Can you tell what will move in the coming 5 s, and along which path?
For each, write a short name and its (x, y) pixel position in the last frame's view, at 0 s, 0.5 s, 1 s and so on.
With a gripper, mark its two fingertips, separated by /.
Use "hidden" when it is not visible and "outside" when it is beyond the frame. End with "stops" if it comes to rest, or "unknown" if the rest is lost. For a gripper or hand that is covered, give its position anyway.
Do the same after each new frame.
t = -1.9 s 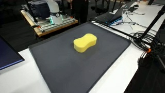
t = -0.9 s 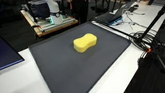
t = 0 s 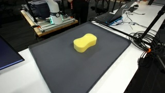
gripper: (88, 2)/(96, 5) (96, 5)/(102, 8) (96, 5)/(102, 9) (97, 12)/(102, 16) (100, 18)/(103, 22) (101, 22)/(105, 27) (101, 24)/(107, 26) (103, 27)/(110, 26) (95, 28)/(103, 25) (84, 32)/(94, 27) (81, 32)/(92, 27)

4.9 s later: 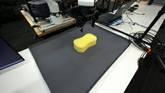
gripper: (81, 32)/(92, 27) (79, 34)/(89, 29) (70, 40)/(80, 33) (64, 44)/(73, 36) (63, 48)/(69, 39) (64, 47)/(70, 39) (64, 41)/(71, 35) (68, 35)/(75, 29) (76, 30)/(84, 24) (79, 28)/(86, 24) (79, 28)/(87, 24)

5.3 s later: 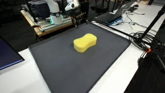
gripper: (78, 28)/(87, 24) (79, 28)/(87, 25) (75, 33)/(83, 30) (73, 30)/(81, 29) (80, 12)/(88, 12) (80, 9)/(88, 9) (82, 9)/(90, 9) (92, 13)/(96, 12) (98, 22)/(100, 19) (99, 30)/(100, 27) (90, 35)/(93, 32)

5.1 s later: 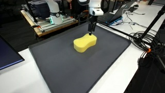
gripper: (90, 35)/(93, 32) (91, 36)/(94, 32) (94, 38)/(96, 34) (94, 40)/(96, 35) (94, 40)/(95, 36) (94, 42)/(95, 37) (94, 42)/(94, 39) stops

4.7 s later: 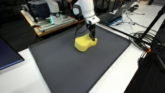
gripper: (94, 41)/(94, 40) (94, 41)/(94, 40) (93, 41)/(95, 37) (92, 39)/(94, 34) (93, 35)/(95, 30) (94, 25)/(96, 22) (97, 20)/(100, 19) (97, 21)/(100, 21) (98, 26)/(100, 25) (99, 29)/(101, 28) (100, 30)/(102, 30)

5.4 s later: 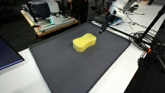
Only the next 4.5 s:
gripper: (100, 34)/(103, 32) (96, 36)/(101, 33) (91, 37)/(97, 32) (90, 40)/(95, 34) (91, 42)/(94, 35) (89, 41)/(92, 33) (88, 41)/(90, 32) (89, 44)/(90, 35) (91, 38)/(94, 30) (87, 27)/(92, 23)

